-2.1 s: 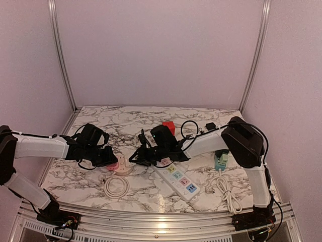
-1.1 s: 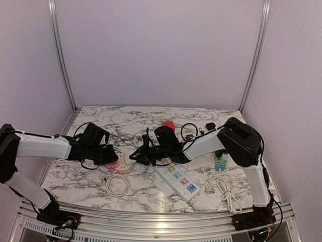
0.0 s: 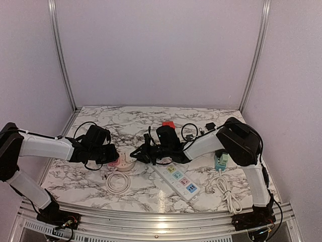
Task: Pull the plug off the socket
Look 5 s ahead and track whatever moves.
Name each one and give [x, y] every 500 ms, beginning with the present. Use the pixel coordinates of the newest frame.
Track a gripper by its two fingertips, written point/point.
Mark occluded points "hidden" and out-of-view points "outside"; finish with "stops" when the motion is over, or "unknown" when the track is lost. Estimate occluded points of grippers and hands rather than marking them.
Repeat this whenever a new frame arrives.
white plug adapter: [130, 156] [130, 155] [130, 155] [129, 153] [122, 143] [124, 138] [145, 130] [165, 126] hidden hidden [176, 153]
round pale pink socket: [125, 161] [125, 160] [125, 160] [125, 160] [127, 161] [126, 165] [125, 168] stops
robot's left gripper: [117, 159]/[119, 158] [117, 158]/[119, 158] [117, 158]/[119, 158] [117, 158]/[119, 157] [120, 159]/[122, 158] [120, 161]/[122, 161] [114, 161]/[118, 160] [107, 158]/[111, 156] [102, 157]/[107, 156] stops
robot's right gripper: [130, 155]/[131, 157] [130, 154]/[131, 156] [130, 154]/[131, 156] [130, 154]/[131, 156] [122, 144]/[123, 146] [124, 139]/[125, 140] [142, 134]/[143, 135] [171, 134]/[173, 134] [179, 145]/[181, 144] [177, 150]/[180, 148] [169, 153]/[176, 149]

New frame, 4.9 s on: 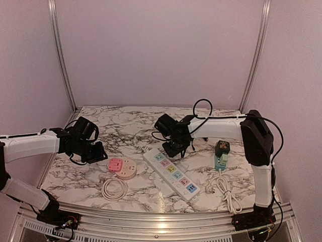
robot's left gripper: [102, 158]/[107, 157] [100, 164]/[108, 162] [104, 169]/[115, 163] [112, 166]/[119, 160] [116, 168]/[120, 164] [119, 164]/[122, 162] [117, 167]/[120, 166] [116, 166]/[118, 165] [115, 166]/[118, 164] [114, 165]/[116, 164] [112, 165]/[114, 164]
robot's right gripper: [171, 152]/[177, 149] [156, 153]/[163, 150] [139, 159]/[144, 157] [139, 163]/[142, 162] [139, 165]/[143, 164] [139, 166]/[143, 164] [138, 164]/[142, 163] [130, 169]/[133, 167] [130, 168]/[130, 168] [129, 167]/[129, 167] [128, 167]/[128, 167]

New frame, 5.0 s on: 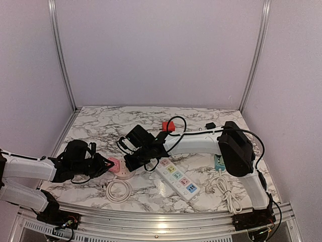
pink plug adapter: [114, 165] [113, 164] [113, 163] [117, 153] [107, 146] [96, 145] hidden [100, 149] stops
robot's left gripper: [112, 165]/[114, 164] [111, 164]/[112, 162] [111, 163]/[113, 161] [116, 155]/[117, 153] [105, 147]/[107, 146] [93, 143]/[96, 142] [95, 141]/[98, 142] [96, 146]/[100, 147] [96, 146]/[104, 148] [98, 138]/[114, 140] [113, 136]/[131, 138]
robot's right gripper: [128, 167]/[128, 167] [127, 166]/[127, 166] [126, 166]/[126, 166] [125, 166]/[125, 166] [127, 165]/[127, 165] [139, 145]/[140, 144] [165, 141]/[167, 140] [180, 140]/[182, 140] [197, 135]/[201, 135] [213, 137]/[220, 137] [221, 143]/[236, 146]

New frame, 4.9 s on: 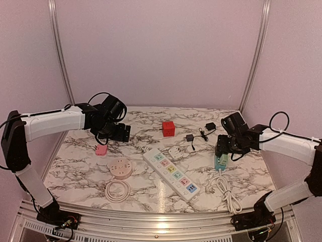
white plug adapter: [176, 153] [176, 153] [176, 153] [175, 153] [167, 153] [166, 154] hidden hidden hidden hidden [166, 154]
teal power strip: [220, 158] [220, 158] [215, 157] [196, 158] [187, 162] [188, 164] stops
dark green cube socket: [222, 149] [222, 149] [217, 148] [196, 150] [187, 155] [188, 157] [189, 157] [189, 157] [190, 151] [190, 143] [187, 130]
light green plug: [223, 159] [223, 159] [219, 158] [202, 160] [195, 164] [197, 166] [197, 167] [198, 166] [198, 162] [197, 155] [192, 143]
robot's left gripper: [110, 135]/[128, 137] [117, 138]/[135, 140] [120, 139]/[139, 141] [125, 143]/[143, 144] [152, 149]/[159, 146] [178, 146]/[180, 145] [179, 155]/[179, 155] [180, 155]/[180, 155] [180, 157]/[180, 157] [179, 156]/[180, 156] [169, 146]/[171, 145]
robot's right gripper: [219, 145]/[233, 147] [219, 141]/[234, 143] [212, 144]/[223, 145] [189, 149]/[199, 146] [179, 155]/[188, 150] [181, 158]/[190, 153] [182, 158]/[191, 153] [182, 158]/[191, 153] [183, 155]/[192, 150] [187, 142]/[197, 138] [183, 125]/[192, 127]

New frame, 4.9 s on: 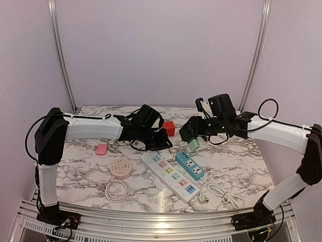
dark green cube socket: [188, 133] [177, 110] [172, 105] [169, 107] [171, 108] [172, 109] [172, 110] [174, 111] [174, 112] [172, 112] [167, 110]
light green plug: [194, 145] [180, 124] [173, 119] [170, 122] [171, 123] [171, 123] [172, 124] [173, 126] [173, 127] [171, 127] [167, 125]
robot's left gripper: [169, 147]/[172, 146] [164, 140]/[168, 135] [166, 131]/[169, 125] [169, 127]/[171, 120] [171, 126]/[171, 123] [172, 127]/[173, 124] [172, 128]/[173, 125] [174, 131]/[175, 128] [174, 131]/[175, 128] [172, 132]/[173, 129] [168, 129]/[169, 126]
robot's right gripper: [184, 127]/[193, 128] [176, 103]/[183, 108] [173, 97]/[177, 104] [171, 100]/[172, 108] [173, 101]/[174, 109] [175, 100]/[175, 109] [175, 101]/[175, 109] [179, 103]/[178, 112] [179, 103]/[178, 112] [176, 103]/[176, 112] [171, 100]/[171, 108]

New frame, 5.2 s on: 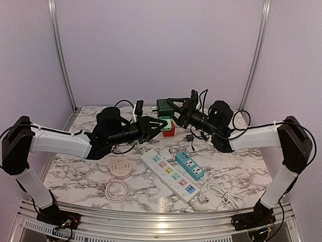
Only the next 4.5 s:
dark green cube socket: [165, 108] [181, 95] [195, 111] [216, 131] [223, 142] [221, 147] [220, 151] [220, 154] [222, 156] [223, 157]
light green plug: [166, 124] [164, 141] [126, 133] [93, 150] [85, 162] stops
robot's left gripper: [165, 128]/[167, 125] [163, 145]/[165, 142] [125, 136]/[128, 133] [87, 152]/[91, 149] [83, 164]/[87, 162] [83, 166]/[88, 163] [81, 168]/[91, 162] [81, 154]/[96, 145] [82, 148]/[98, 139] [83, 148]/[99, 139]
robot's right gripper: [170, 99]/[169, 108] [186, 88]/[185, 97] [198, 104]/[199, 112] [223, 124]/[224, 132] [225, 133]/[227, 142] [223, 139]/[224, 147] [222, 144]/[224, 152] [221, 147]/[223, 155] [222, 147]/[225, 156] [223, 148]/[229, 159]

